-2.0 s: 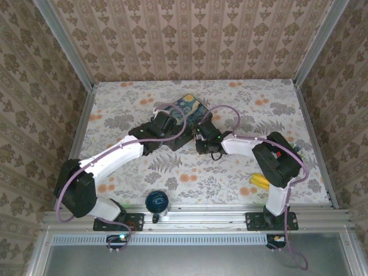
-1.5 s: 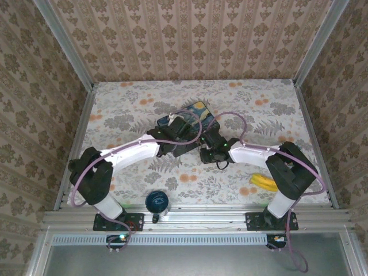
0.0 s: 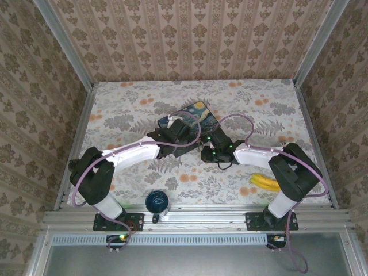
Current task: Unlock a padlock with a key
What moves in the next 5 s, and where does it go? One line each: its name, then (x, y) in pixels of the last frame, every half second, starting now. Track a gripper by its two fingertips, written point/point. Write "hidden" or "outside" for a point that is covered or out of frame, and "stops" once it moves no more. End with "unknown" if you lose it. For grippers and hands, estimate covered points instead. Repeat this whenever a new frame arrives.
Starry Night tin box: (189, 128) (189, 127) (188, 127) (186, 126) (184, 126) (183, 127) (182, 127) stops
small brass padlock with key: (201, 145) (201, 144) (201, 143) (201, 142) (201, 142) (202, 141) (203, 140) (204, 139) (206, 138) (207, 136) (210, 134)
robot's right gripper: (203, 155)/(207, 156) (202, 154)/(205, 155) (201, 154)/(204, 155) (199, 151)/(202, 152) (199, 149)/(202, 150) (198, 147)/(201, 148) (199, 143)/(201, 145) (203, 137)/(205, 139) (206, 136)/(208, 138) (207, 133)/(209, 136) (209, 129)/(211, 131)

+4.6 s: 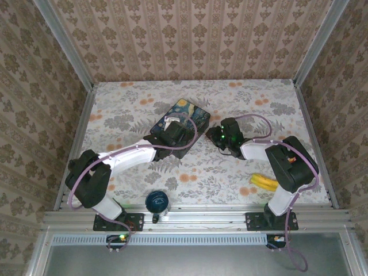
Starry Night tin box: (181, 128) (180, 129) (180, 129) (180, 129) (180, 129) (180, 129) (181, 128) (184, 126) (187, 124) stops
small brass padlock with key: (208, 136) (210, 133) (220, 140) (227, 156) (225, 158) (222, 156) stops
robot's left gripper: (161, 134)/(181, 137) (161, 135)/(180, 137) (152, 134)/(173, 136) (142, 135)/(163, 132) (147, 137)/(166, 131) (150, 137)/(168, 130) (153, 138)/(169, 132) (156, 135)/(169, 130) (163, 117)/(175, 112) (163, 114)/(175, 108) (160, 114)/(175, 107)
robot's right gripper: (207, 132)/(209, 135) (209, 129)/(211, 131) (217, 138)/(219, 140) (227, 160)/(230, 160) (218, 158)/(225, 157) (216, 144)/(226, 143) (204, 113)/(213, 113) (200, 114)/(207, 113) (208, 123)/(215, 124) (207, 123)/(214, 124) (204, 122)/(213, 124)

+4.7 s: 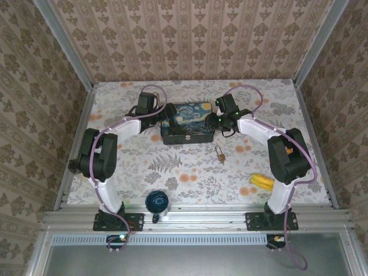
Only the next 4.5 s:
robot's left gripper: (163, 114)/(175, 108) (154, 109)/(169, 102) (116, 118)/(135, 110) (101, 138)/(123, 131) (101, 140)/(122, 135) (107, 134)/(128, 132) (112, 127)/(132, 127) stops
robot's right gripper: (206, 123)/(213, 124) (204, 121)/(214, 123) (222, 116)/(243, 119) (251, 126)/(273, 131) (255, 129)/(277, 134) (258, 123)/(280, 128) (255, 125)/(276, 129) (255, 124)/(276, 126) (251, 131)/(271, 132) (244, 125)/(263, 124)

